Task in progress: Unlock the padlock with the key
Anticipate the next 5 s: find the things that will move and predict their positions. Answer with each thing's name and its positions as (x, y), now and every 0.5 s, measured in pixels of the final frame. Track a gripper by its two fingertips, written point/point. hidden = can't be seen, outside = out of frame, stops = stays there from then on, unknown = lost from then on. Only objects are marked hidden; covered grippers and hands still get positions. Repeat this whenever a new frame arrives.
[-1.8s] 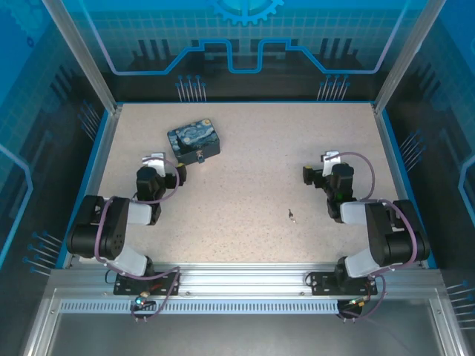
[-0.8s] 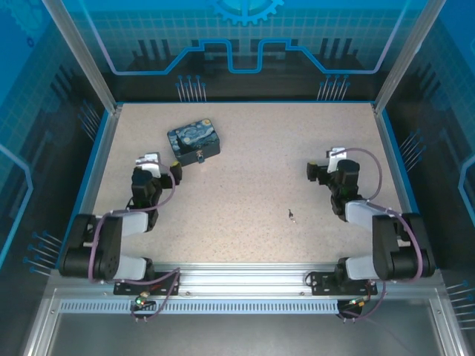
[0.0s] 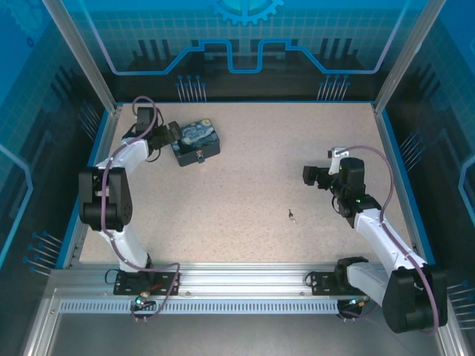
Starry Night tin box: (194, 142) (194, 142) (207, 148) (221, 154) (232, 158) stops
small keys on a ring: (292, 216) (292, 216) (292, 216) (292, 216) (292, 216) hidden hidden hidden hidden (277, 149) (274, 148)
small blue padlock: (200, 159) (200, 159) (213, 165) (226, 171) (236, 176) stops
robot's left gripper: (153, 142)/(175, 132) (167, 143)/(183, 136) (183, 143)/(198, 138) (204, 153)/(218, 147) (197, 162)/(219, 153) (190, 153)/(214, 146) (190, 153)/(214, 146) (191, 151)/(215, 145) (214, 135)/(230, 135) (255, 135)/(263, 137) (267, 137)/(271, 139)
robot's right gripper: (309, 168)/(334, 168) (308, 171)/(334, 171) (309, 173)/(335, 174) (297, 183)/(315, 183) (284, 208)/(296, 207) (289, 217)/(297, 216) (291, 216)/(295, 216) (291, 213)/(291, 213) (296, 180)/(296, 180) (285, 154)/(285, 154) (273, 148)/(273, 148)

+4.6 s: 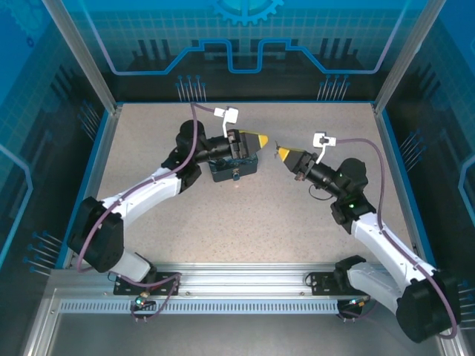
small keys on a ring: (277, 149) (273, 148) (269, 147) (269, 146) (269, 146) (268, 144) (269, 145) (269, 146) (273, 149) (300, 161) (307, 165)
robot's left gripper: (260, 136)/(267, 139) (267, 137)/(271, 139) (270, 138)/(271, 138) (271, 138)/(271, 138) (271, 137)/(271, 137) (271, 138)/(272, 138) (271, 138)/(272, 138) (271, 138)/(271, 138) (257, 136)/(266, 140) (230, 172)/(251, 176) (227, 182)/(244, 184)
robot's right gripper: (281, 150)/(281, 150) (272, 148)/(272, 148) (271, 147)/(271, 147) (273, 147)/(275, 147) (271, 147)/(272, 146) (271, 143)/(272, 143) (271, 144)/(272, 144) (271, 145)/(271, 145) (277, 148)/(277, 148) (306, 162)/(306, 162) (310, 167)/(310, 167)

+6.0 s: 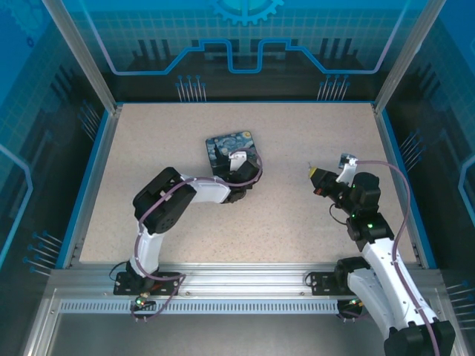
Starry Night tin box: (232, 154) (231, 152) (230, 150) (231, 150) (233, 151) (235, 152) (236, 152) (239, 152) (244, 151) stops
small keys on a ring: (310, 168) (309, 170) (309, 170) (300, 177) (288, 185) (277, 193) (261, 184) (250, 176) (249, 174) (250, 172) (251, 170)
robot's left gripper: (231, 173)/(243, 173) (229, 170)/(241, 170) (229, 169)/(234, 168) (229, 169)/(233, 168) (229, 170)/(233, 170) (235, 171)/(239, 169) (238, 170)/(241, 168) (241, 164)/(244, 162) stops
robot's right gripper: (313, 169)/(313, 169) (312, 171)/(312, 171) (312, 171)/(312, 171) (313, 176)/(313, 176) (305, 185)/(305, 185) (282, 192)/(282, 192) (261, 183)/(261, 183) (251, 176)/(251, 176) (251, 173)/(251, 173) (253, 172)/(253, 172) (254, 170)/(254, 170)

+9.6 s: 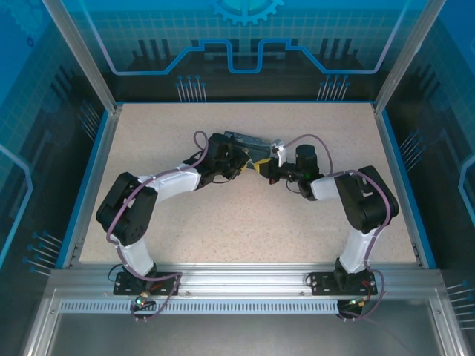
robot's left gripper: (247, 164)/(249, 161) (247, 164)/(249, 161) (248, 165)/(250, 162) (248, 165)/(250, 161) (248, 165)/(250, 161) (249, 164)/(250, 161) (248, 164)/(250, 161) (248, 164)/(250, 161) (248, 165)/(249, 162) (252, 169)/(254, 166) (254, 171)/(256, 168)
robot's right gripper: (255, 165)/(255, 165) (256, 165)/(256, 165) (258, 163)/(258, 163) (258, 163)/(258, 163) (257, 163)/(257, 163) (254, 162)/(254, 162) (254, 162)/(254, 162) (254, 162)/(254, 162) (254, 163)/(254, 163) (256, 169)/(258, 172) (258, 174)/(262, 175)

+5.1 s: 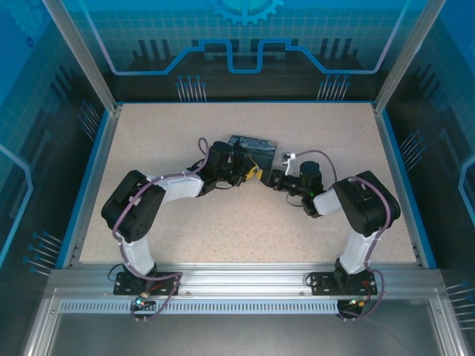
small keys on a ring: (258, 173) (254, 170) (256, 169) (253, 169) (250, 169) (251, 167) (251, 167) (252, 169) (252, 174) (251, 177) (249, 180)
small blue padlock: (255, 168) (252, 165) (252, 166) (251, 165) (251, 164) (250, 162) (250, 163) (250, 164) (250, 167) (249, 170) (246, 171)
robot's left gripper: (254, 171)/(255, 167) (250, 168)/(252, 165) (251, 169)/(252, 166) (249, 168)/(250, 165) (250, 166)/(251, 163) (250, 165)/(251, 162) (250, 164)/(251, 161) (245, 175)/(250, 167) (228, 170)/(234, 162) (228, 177)/(233, 170) (220, 174)/(227, 165)
robot's right gripper: (258, 174)/(262, 174) (254, 170)/(258, 170) (258, 168)/(262, 168) (254, 168)/(258, 168) (249, 169)/(253, 169) (251, 166)/(254, 166) (253, 165)/(253, 165) (253, 166)/(254, 166) (253, 174)/(254, 174) (252, 173)/(253, 175) (259, 175)/(265, 183)

